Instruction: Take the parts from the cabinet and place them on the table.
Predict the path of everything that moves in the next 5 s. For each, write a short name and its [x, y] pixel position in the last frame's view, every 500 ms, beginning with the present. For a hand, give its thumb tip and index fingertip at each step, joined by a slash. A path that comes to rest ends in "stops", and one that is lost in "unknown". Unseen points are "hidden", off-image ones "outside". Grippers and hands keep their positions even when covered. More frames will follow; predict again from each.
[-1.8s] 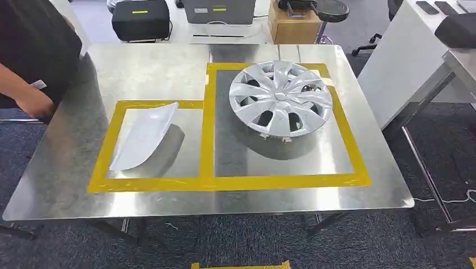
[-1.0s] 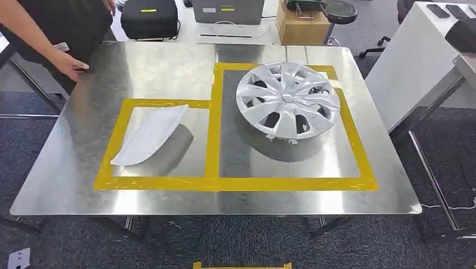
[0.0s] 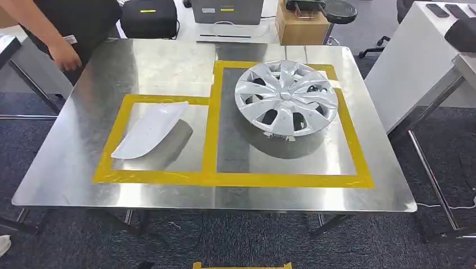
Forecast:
stainless steel table: [218, 129] [220, 129] [219, 125] [225, 118] [231, 107] [242, 94] [250, 81] [249, 68] [262, 55] [251, 42] [249, 40]
human hand on the left: [80, 63]/[74, 70] [73, 87]/[65, 93] [71, 105]/[60, 112] [79, 108]/[67, 116] [95, 80]/[86, 89] [112, 32]/[110, 43] [115, 7]/[116, 16] [106, 3]/[106, 9] outside outside outside
human hand on the right: outside outside outside [106, 28]/[111, 34] [115, 11]/[120, 15] outside outside outside outside outside outside

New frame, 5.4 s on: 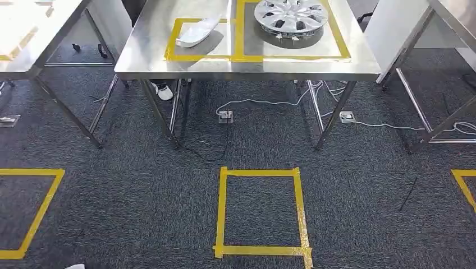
stainless steel table: [247, 38] [202, 39] [152, 47] [102, 56] [69, 65] [50, 76] [34, 95] [24, 135] [26, 192] [15, 255] hidden
white plastic part: hidden hidden hidden [442, 13] [405, 8] [343, 2] [306, 1] hidden hidden [75, 7] [6, 22]

